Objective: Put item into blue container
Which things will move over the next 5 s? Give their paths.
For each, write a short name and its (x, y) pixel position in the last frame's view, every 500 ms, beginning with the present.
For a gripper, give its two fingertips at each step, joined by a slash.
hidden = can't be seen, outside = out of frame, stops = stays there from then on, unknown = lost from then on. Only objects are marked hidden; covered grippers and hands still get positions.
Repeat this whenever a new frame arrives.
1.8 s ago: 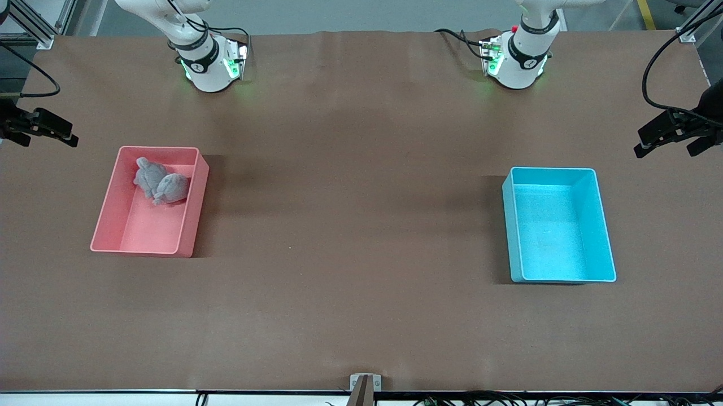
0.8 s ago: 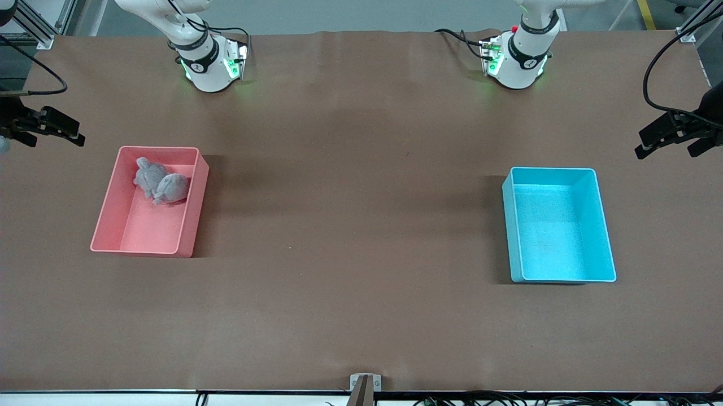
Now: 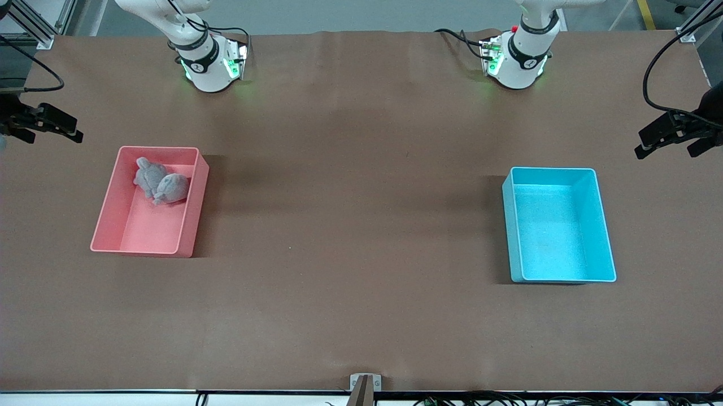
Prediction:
robot's right gripper: (36, 139)/(80, 139) (39, 152)/(81, 152) (52, 177)/(90, 179) (74, 183)/(106, 193) (124, 186)/(149, 199) (146, 184)/(169, 198) (153, 181)/(175, 195) (158, 181)/(179, 194) (161, 181)/(180, 194) (168, 184)/(177, 190) (163, 183)/(168, 186)

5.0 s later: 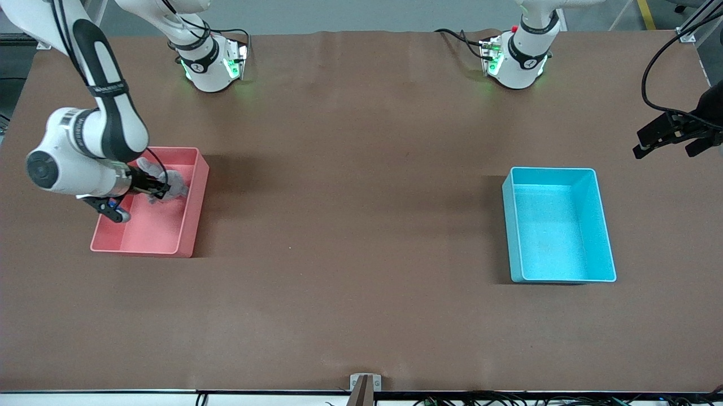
light grey plush toy: (165, 188) (148, 188) (253, 193) (300, 202) (344, 213) (355, 216) stops
robot's left gripper: (638, 155)/(686, 153) (637, 155)/(685, 153) (637, 155)/(686, 153) (638, 154)/(686, 152) (639, 154)/(687, 152) (628, 153)/(677, 152) (493, 169)/(534, 166) (393, 198)/(427, 191) (352, 214)/(382, 207) (349, 217)/(377, 210) (348, 214)/(376, 207)
robot's right gripper: (163, 183)/(168, 186) (146, 180)/(152, 184) (247, 186)/(251, 192) (331, 197)/(335, 203) (355, 203)/(361, 214) (339, 204)/(355, 229) (247, 210)/(276, 229) (152, 200)/(185, 211) (110, 183)/(142, 189) (121, 177)/(149, 182) (128, 177)/(156, 182)

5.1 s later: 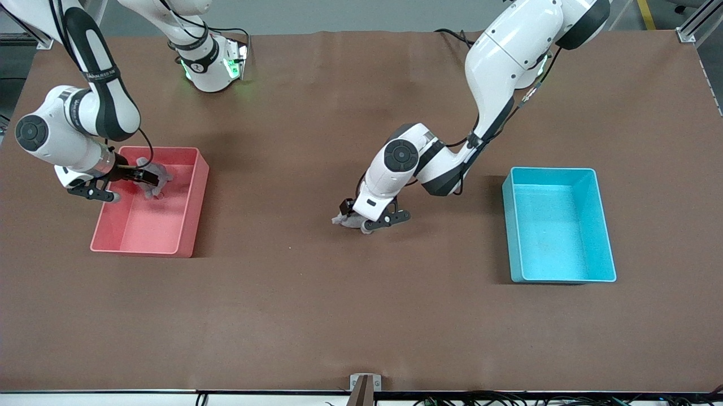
light grey plush toy: (355, 217) (351, 220) (350, 219) (368, 218) (420, 216) (472, 215) (527, 211) (559, 207) (556, 204) (553, 203) (552, 213)
darker grey plush animal: (152, 177) (152, 177) (152, 177) (151, 177) (147, 176) (143, 176) (133, 177) (173, 180) (265, 195) (336, 216) (361, 219)
robot's left gripper: (348, 214)/(376, 207) (342, 222)/(369, 215) (342, 222)/(364, 216) (346, 223)/(354, 221) (375, 235)/(383, 232) (458, 220)/(467, 218) (534, 213)/(543, 212) (560, 209)/(569, 209) (556, 206)/(564, 206) (551, 204)/(560, 204) (548, 207)/(572, 208)
robot's right gripper: (128, 177)/(155, 183) (131, 176)/(157, 182) (135, 176)/(158, 181) (139, 176)/(158, 180) (145, 177)/(154, 179) (145, 176)/(148, 177) (120, 179)/(123, 180) (165, 183)/(169, 184) (261, 196)/(264, 198) (333, 214)/(336, 217) (360, 214)/(362, 217)

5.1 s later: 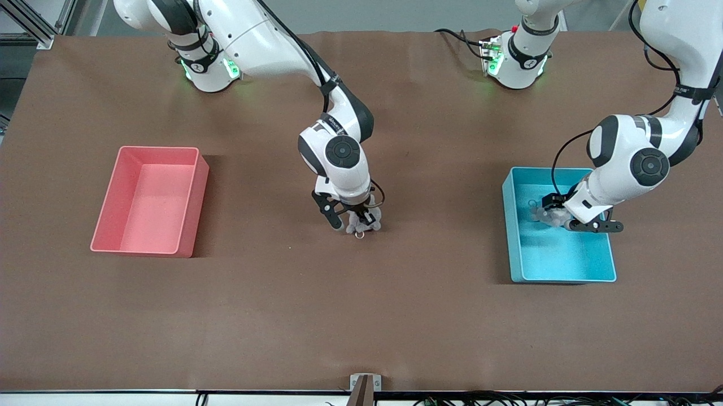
darker grey plush animal: (364, 219) (364, 220) (364, 220) (364, 220) (364, 220) (364, 220) (363, 222) (362, 223) (361, 223) (373, 228) (437, 225)
robot's left gripper: (548, 208)/(575, 209) (540, 203)/(575, 206) (475, 193)/(510, 193) (397, 195)/(431, 195) (363, 210)/(394, 210) (352, 211)/(382, 209) (351, 220)/(379, 214) (350, 224)/(378, 218) (352, 226)/(373, 221) (367, 231)/(374, 228) (432, 227)/(441, 225)
robot's right gripper: (360, 214)/(363, 218) (346, 216)/(361, 237) (272, 222)/(301, 241) (174, 231)/(211, 239) (101, 226)/(141, 230) (52, 219)/(94, 221) (56, 220)/(97, 221) (53, 210)/(94, 212) (44, 182)/(85, 184) (31, 163)/(74, 165) (22, 151)/(68, 152)

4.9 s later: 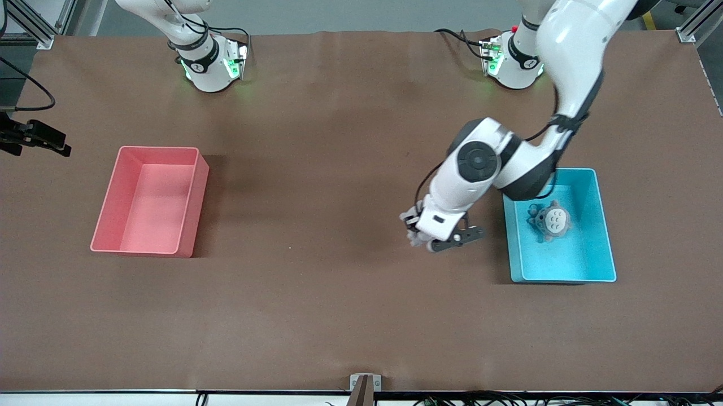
darker grey plush animal: (420, 227) (532, 217) (572, 236) (573, 243) (572, 250) (571, 257) stops
robot's left gripper: (418, 230)/(427, 227) (527, 219)/(538, 219) (571, 239)/(581, 239) (567, 253)/(577, 253) (562, 253)/(587, 254) (576, 231)/(614, 232) (592, 211)/(632, 209) (611, 187)/(652, 187) (633, 161)/(677, 160) (637, 153)/(683, 153) (648, 155)/(697, 155)
robot's right gripper: (22, 152)/(68, 152) (25, 152)/(70, 152) (33, 153)/(78, 152) (43, 150)/(90, 147) (33, 140)/(82, 137) (36, 139)/(82, 135) (39, 136)/(84, 133) stops

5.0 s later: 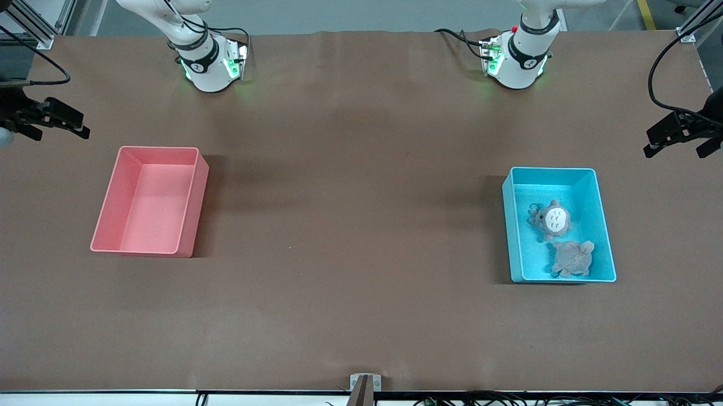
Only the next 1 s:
robot's right gripper: (43, 136)/(87, 135) (45, 137)/(89, 135) (57, 138)/(100, 134)

